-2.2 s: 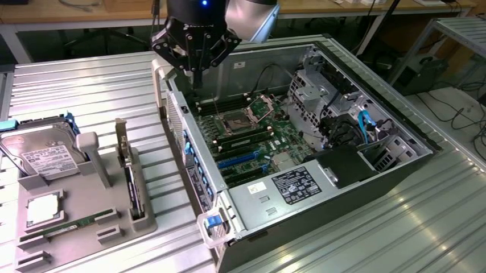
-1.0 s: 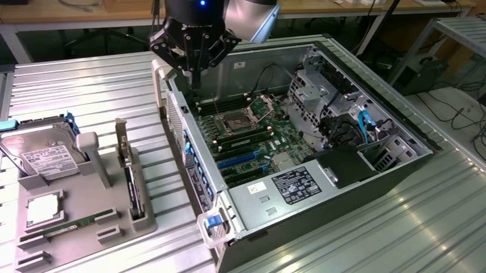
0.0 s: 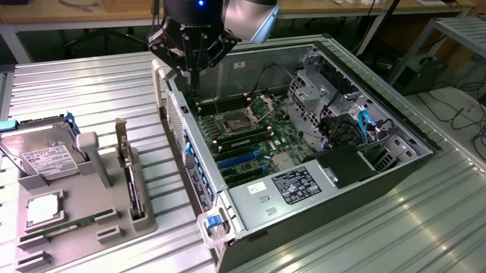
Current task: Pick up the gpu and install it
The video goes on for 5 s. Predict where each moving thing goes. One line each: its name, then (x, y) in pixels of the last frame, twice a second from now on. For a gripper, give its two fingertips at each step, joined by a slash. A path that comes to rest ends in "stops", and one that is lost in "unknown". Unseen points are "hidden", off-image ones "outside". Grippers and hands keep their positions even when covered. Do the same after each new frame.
gripper: (195, 85)/(194, 85) (194, 86)/(193, 86) (193, 86)/(193, 86) (193, 86)/(192, 86) (191, 86)/(191, 86) (188, 87)/(187, 87) (184, 88)/(184, 88) (180, 90)/(180, 90) (177, 91)/(177, 91) (175, 92)/(174, 92) (171, 94)/(171, 94)

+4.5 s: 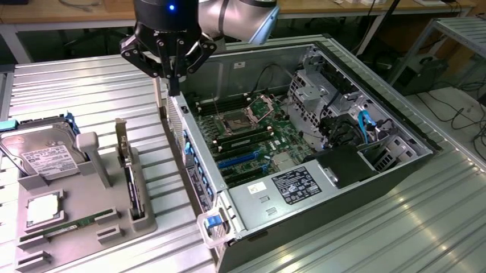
gripper: (175, 92)/(174, 92) (171, 94)/(171, 94) (167, 95)/(166, 95) (160, 98)/(159, 98) (152, 101)/(151, 101) (143, 104)/(143, 104) (136, 107)/(136, 107) (129, 110)/(129, 110) (122, 113)/(121, 113) (113, 116)/(113, 116) (109, 117)/(109, 117)

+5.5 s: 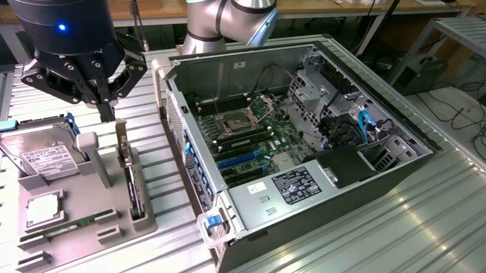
gripper: (109, 117)/(109, 117) (109, 117)/(109, 117) (109, 117)/(109, 117) (118, 116)/(100, 118) (126, 113)/(90, 119) (130, 114)/(86, 121) (131, 117)/(87, 124) (131, 119)/(88, 126) (131, 120)/(89, 127) stops

